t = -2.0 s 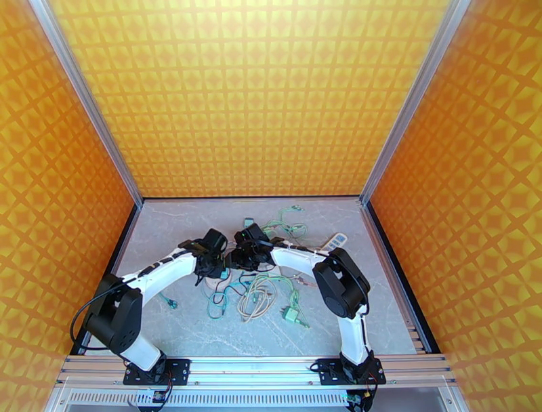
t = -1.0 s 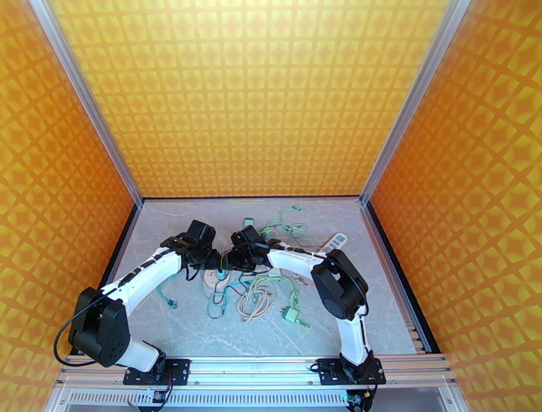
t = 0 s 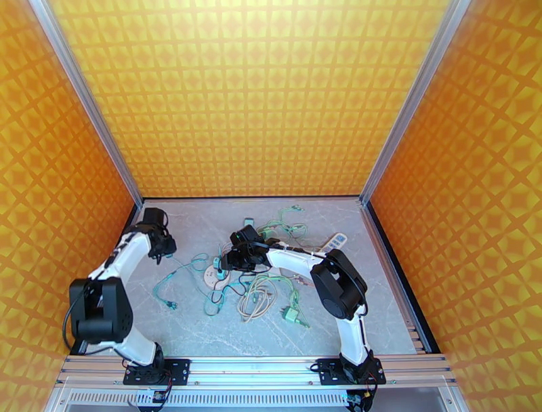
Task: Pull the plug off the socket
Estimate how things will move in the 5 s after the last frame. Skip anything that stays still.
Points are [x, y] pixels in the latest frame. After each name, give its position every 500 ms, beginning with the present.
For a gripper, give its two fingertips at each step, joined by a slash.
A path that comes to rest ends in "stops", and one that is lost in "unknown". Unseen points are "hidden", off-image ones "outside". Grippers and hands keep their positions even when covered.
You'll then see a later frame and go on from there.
round pink power socket: [217, 277] [217, 277] [217, 277] [217, 277] [218, 276] [218, 276] [221, 274] [226, 269] [228, 267] stops
teal charger with black cable: [222, 274] [222, 274] [222, 274] [222, 274] [224, 272] hidden hidden [230, 265] [232, 264] stops
teal charger plug: [218, 263] [218, 263] [218, 263] [218, 263] [219, 262] [219, 262] hidden [223, 253] [224, 253] stops
left gripper: [167, 257]/[171, 252] [164, 258]/[171, 249] [162, 260]/[172, 247] [159, 261]/[172, 244] [177, 278]/[192, 263] [184, 284]/[198, 268] [187, 284]/[201, 269] [196, 285]/[209, 272] [205, 283]/[216, 270] [213, 281]/[221, 267] [217, 275]/[223, 265]
right gripper: [224, 270]/[223, 260] [224, 270]/[223, 260] [224, 270]/[223, 260] [224, 270]/[223, 260] [226, 273]/[226, 261] [218, 279]/[220, 267] [221, 276]/[223, 266] [227, 269]/[229, 261] [230, 267]/[232, 260] stops

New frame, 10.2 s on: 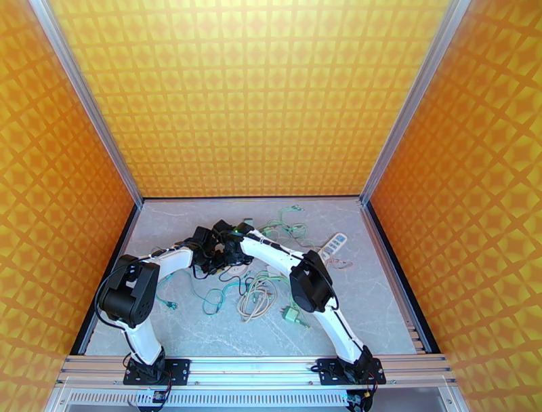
right gripper: [234, 264]/[236, 256] [239, 263]/[240, 255] [239, 263]/[241, 255] [240, 262]/[242, 255] [240, 262]/[242, 254] [238, 263]/[241, 255] [238, 262]/[241, 255] [238, 262]/[240, 255] [236, 261]/[238, 253] [239, 255]/[241, 247] [243, 249]/[245, 242]

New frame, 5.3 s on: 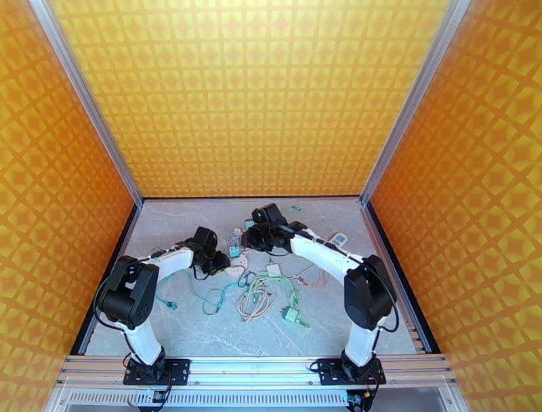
left gripper: [223, 271]/[229, 263] [221, 273]/[227, 265] [220, 274]/[225, 266] [219, 274]/[225, 266] [219, 274]/[225, 266] [219, 274]/[225, 266] [218, 271]/[223, 261] [220, 268]/[224, 256] [229, 262]/[233, 251] stops
right gripper: [245, 246]/[246, 238] [275, 233]/[277, 226] [305, 205]/[309, 198] [329, 204]/[335, 198] [346, 254]/[351, 250] [336, 287]/[346, 281] [321, 272]/[329, 264] [301, 259]/[308, 249] [270, 252]/[275, 241] [258, 255]/[262, 245] [248, 259]/[250, 249]

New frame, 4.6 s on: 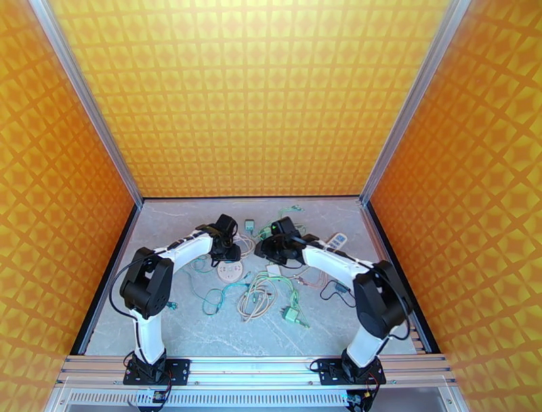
right gripper: [256, 256]/[259, 246] [246, 259]/[248, 249] [245, 270]/[240, 260] [245, 273]/[240, 264] [246, 274]/[240, 266] [246, 276]/[240, 268] [247, 276]/[240, 268] [244, 276]/[237, 267] [240, 278]/[234, 268] [237, 280]/[230, 269] [234, 281]/[228, 270]

